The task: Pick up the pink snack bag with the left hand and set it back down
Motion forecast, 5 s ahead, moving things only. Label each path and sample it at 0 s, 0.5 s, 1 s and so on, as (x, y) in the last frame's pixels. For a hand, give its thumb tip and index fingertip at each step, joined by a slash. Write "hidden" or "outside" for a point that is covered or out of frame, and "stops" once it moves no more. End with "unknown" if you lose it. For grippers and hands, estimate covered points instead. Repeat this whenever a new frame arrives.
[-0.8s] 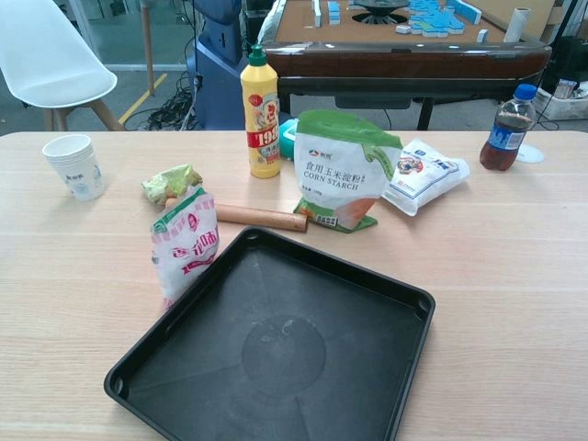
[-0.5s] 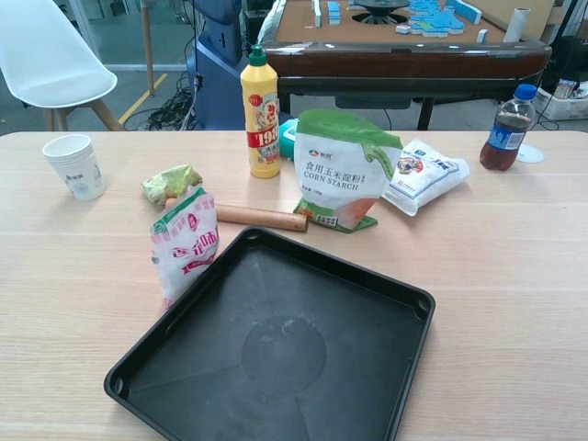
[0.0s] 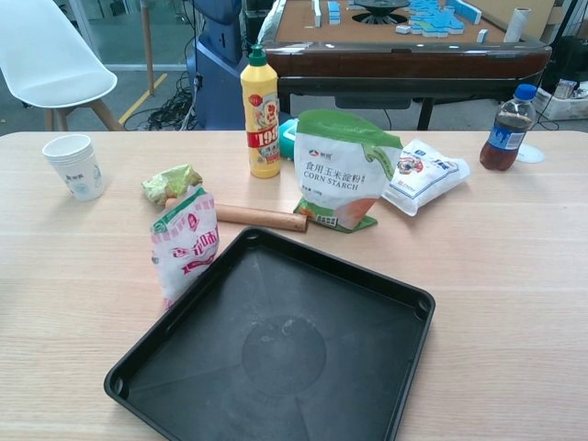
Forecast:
pink and white snack bag: (185, 245) (185, 245) (185, 245) (185, 245) (186, 246) (188, 246) (183, 246) (167, 241) (164, 222) (178, 228) (180, 246)
left robot hand: outside outside (110, 279)/(151, 194) (153, 281)/(188, 200) (176, 282)/(203, 205) (194, 281)/(211, 212) (201, 273)/(214, 222) (189, 262)/(205, 228) (185, 246)/(207, 211) (197, 246)/(227, 218) (197, 247)/(230, 239)

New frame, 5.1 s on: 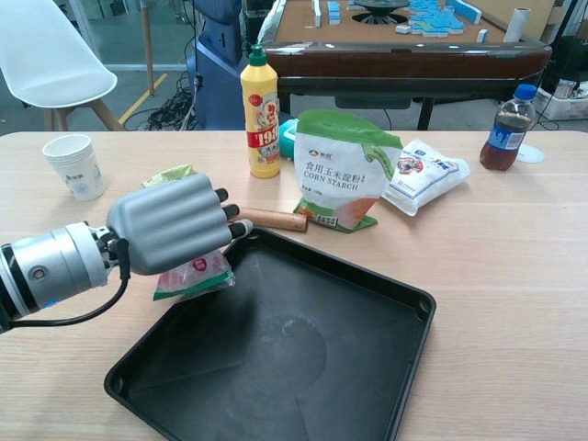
pink and white snack bag: (178, 248) (163, 254) (161, 259) (154, 257) (169, 250) (178, 242) (179, 229) (183, 233) (190, 244) stops
left robot hand: (195, 246)/(229, 242) (182, 241)/(214, 250) (181, 245)/(209, 258) (173, 242)/(200, 258) (186, 245)/(218, 244) (198, 255)/(231, 226) (201, 249)/(228, 205) (204, 250)/(230, 201) (206, 253)/(241, 197) (210, 245)/(248, 184) (203, 211)/(238, 144)

